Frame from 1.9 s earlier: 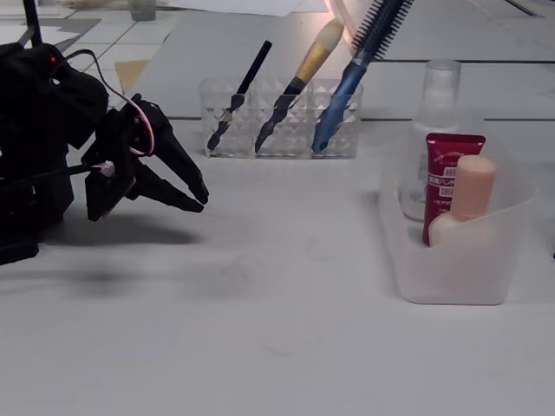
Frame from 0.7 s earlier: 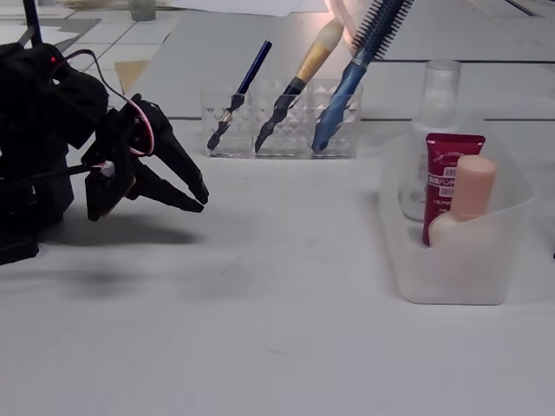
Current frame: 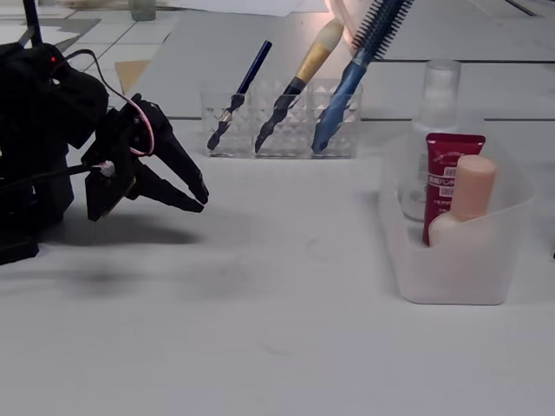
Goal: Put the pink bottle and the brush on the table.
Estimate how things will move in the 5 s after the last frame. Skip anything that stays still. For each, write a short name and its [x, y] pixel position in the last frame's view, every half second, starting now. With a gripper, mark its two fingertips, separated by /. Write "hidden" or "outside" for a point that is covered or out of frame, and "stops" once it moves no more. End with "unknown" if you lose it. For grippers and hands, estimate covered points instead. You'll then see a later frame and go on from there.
gripper: [204, 206]/[204, 206] [204, 206]/[204, 206] [204, 206]/[204, 206] [204, 206]/[204, 206] [204, 206]/[204, 206] [204, 206]/[204, 206] [204, 178]/[204, 178] [206, 143]/[206, 143] [217, 131]/[217, 131] [253, 121]/[253, 121] [306, 123]/[306, 123]

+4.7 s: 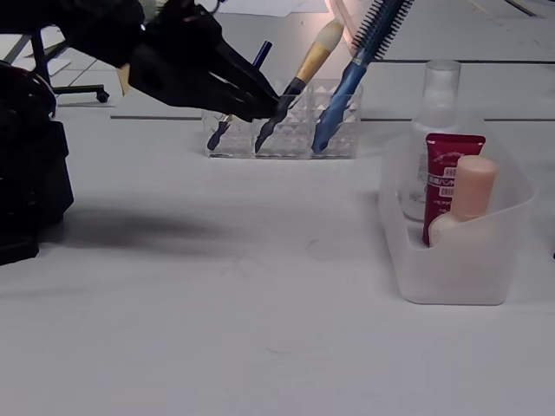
gripper: [277, 117]/[277, 117] [320, 140]/[320, 140] [364, 152]/[364, 151] [405, 157]/[404, 143] [438, 173]/[435, 150] [472, 183]/[466, 155] [490, 206]/[481, 171] [510, 202]/[497, 172] [516, 201]/[504, 179] [522, 196]/[511, 179] [512, 202]/[503, 187]

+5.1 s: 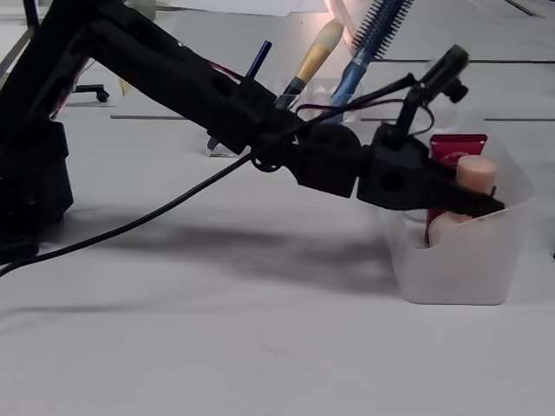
pink bottle: [464, 222] [463, 224] [462, 221] [438, 189] [401, 142] [353, 115] [263, 167] [173, 220] [93, 265] [55, 283] [37, 317]
gripper: [510, 206]/[501, 191] [505, 215]/[500, 206] [504, 215]/[501, 205] [513, 123]/[508, 115] [479, 71]/[475, 66] [390, 79]/[390, 73] [292, 138]/[301, 131] [190, 215]/[210, 207] [88, 268]/[119, 261] [40, 282]/[76, 274] outside/[36, 309]

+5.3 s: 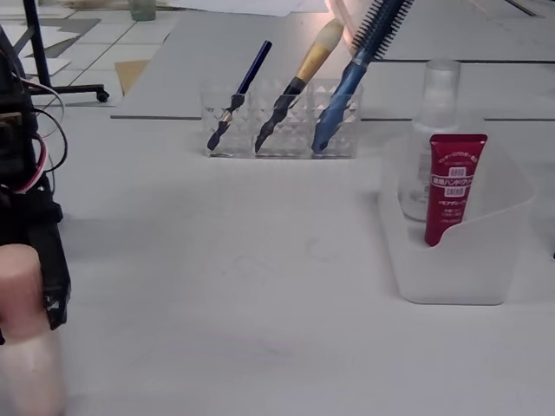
pink bottle: [26, 338] [30, 347] stops
gripper: outside/[23, 335] outside/[31, 357] outside/[32, 366] outside/[64, 359] outside/[127, 338] outside/[159, 309] outside/[169, 222] [144, 115]/[257, 101] [301, 78]/[305, 63] [331, 53]/[311, 44] [333, 57]/[304, 50]

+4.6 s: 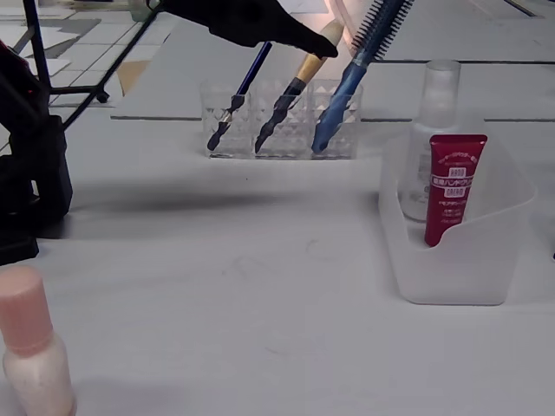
black and gold makeup brush: [299, 83] [299, 83] [299, 83] [299, 83] [300, 83] [301, 83] [302, 78] [301, 53] [295, 31] [281, 15] [259, 11]
gripper: [334, 54]/[310, 46] [335, 58]/[304, 51] [340, 57]/[305, 52] [342, 67]/[309, 62] [339, 74]/[312, 70] [338, 74]/[326, 72] [333, 76]/[328, 75] [333, 49]/[331, 49] outside outside outside

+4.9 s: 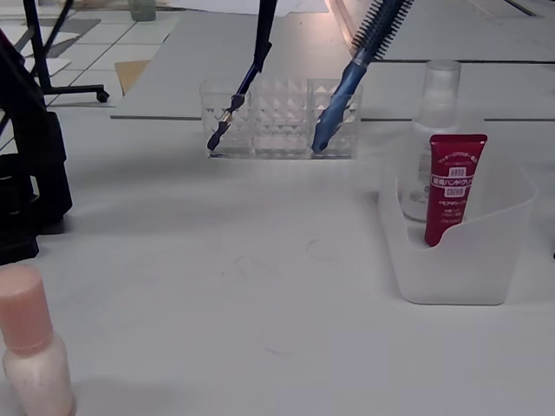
black and gold makeup brush: [269, 2] [222, 48] [175, 95] [128, 141] [114, 195] [100, 249] [91, 296] [99, 315] [106, 335] [112, 346] [114, 343]
gripper: outside [285, 21]/[285, 20] [233, 98]/[234, 97] [172, 172]/[173, 171] [124, 263]/[126, 261] [117, 304]/[119, 302] [133, 330]/[135, 327] [142, 342]/[144, 340] [149, 363]/[153, 357] [155, 369]/[172, 345] [158, 358]/[192, 313]

